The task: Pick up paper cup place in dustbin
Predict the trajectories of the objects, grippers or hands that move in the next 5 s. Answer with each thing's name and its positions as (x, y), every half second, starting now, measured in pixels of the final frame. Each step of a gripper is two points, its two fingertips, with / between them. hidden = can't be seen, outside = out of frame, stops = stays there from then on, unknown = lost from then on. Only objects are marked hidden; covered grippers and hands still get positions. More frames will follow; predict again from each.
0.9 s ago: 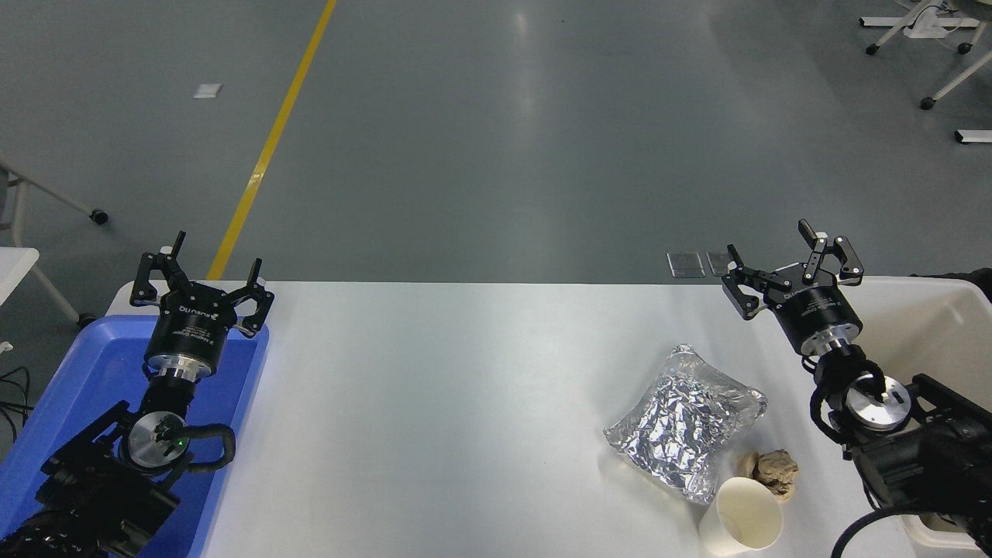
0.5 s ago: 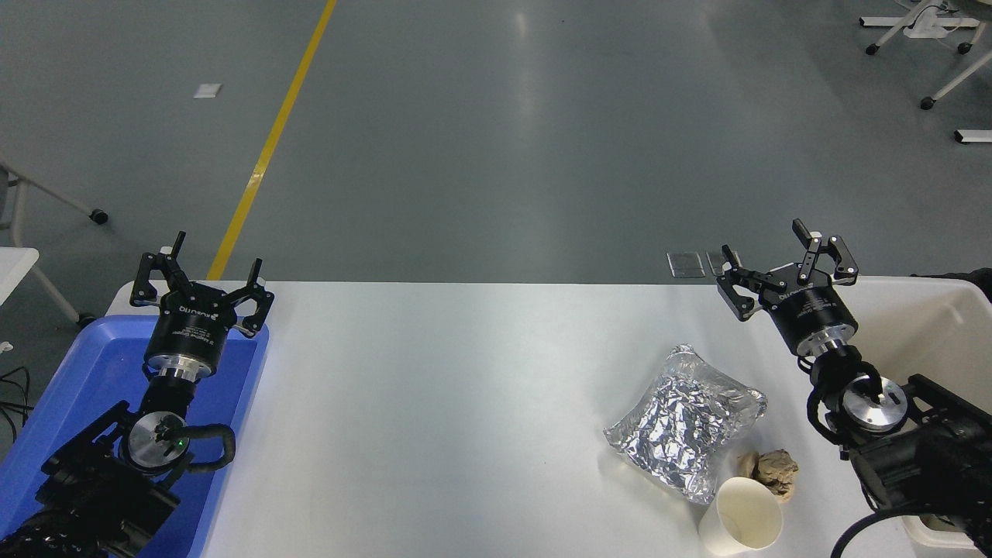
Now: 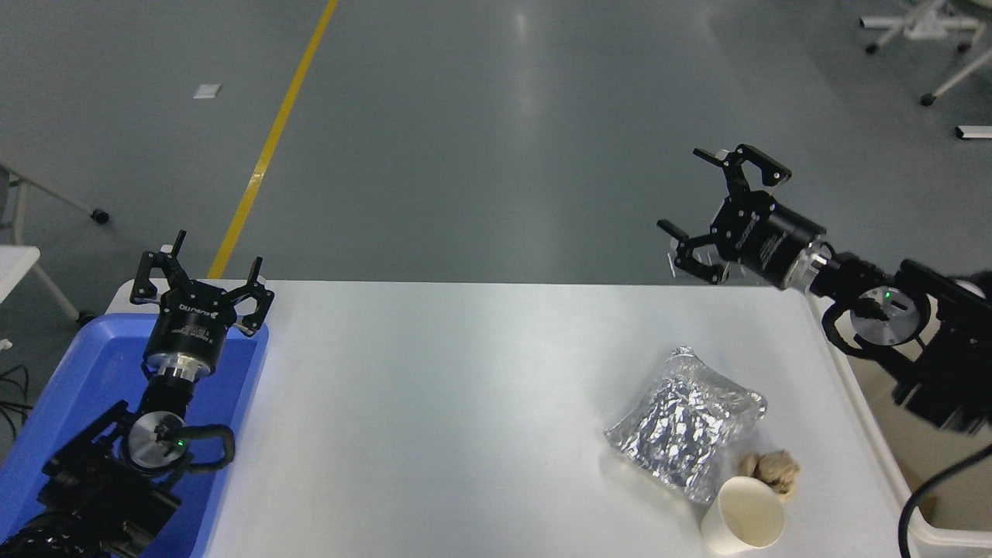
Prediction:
white paper cup: (741, 518) (741, 518) (741, 518) (741, 518) (741, 518) (741, 518) (741, 518) (750, 515) (765, 509) (789, 477) (843, 375)
robot's right gripper: (703, 164)/(663, 224) (644, 242)/(688, 282) (675, 298)/(750, 306) (711, 326)/(802, 327) (783, 379)/(876, 386) (797, 506)/(877, 511) (778, 512)/(847, 514) (801, 516)/(801, 516) (803, 522)/(803, 522) (820, 486)/(820, 486) (882, 380)/(882, 380)

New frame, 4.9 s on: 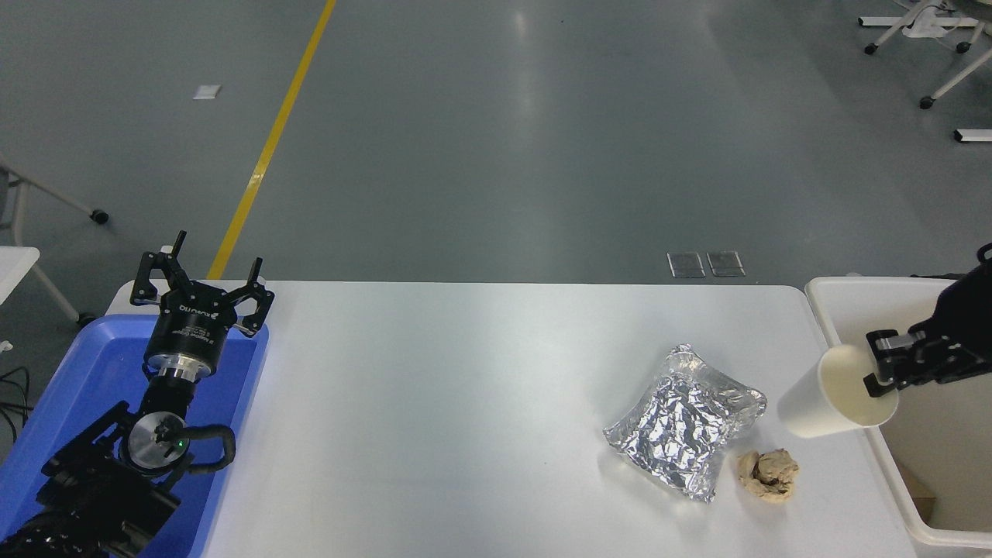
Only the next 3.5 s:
white paper cup: (839, 392) (862, 306) (929, 317) hidden (986, 389) hidden hidden hidden
robot's right gripper: (868, 405)/(868, 405) (909, 301)/(909, 301) (951, 283)/(951, 283) outside outside (952, 408)/outside (910, 346)/(988, 353) (721, 309)/(791, 319)

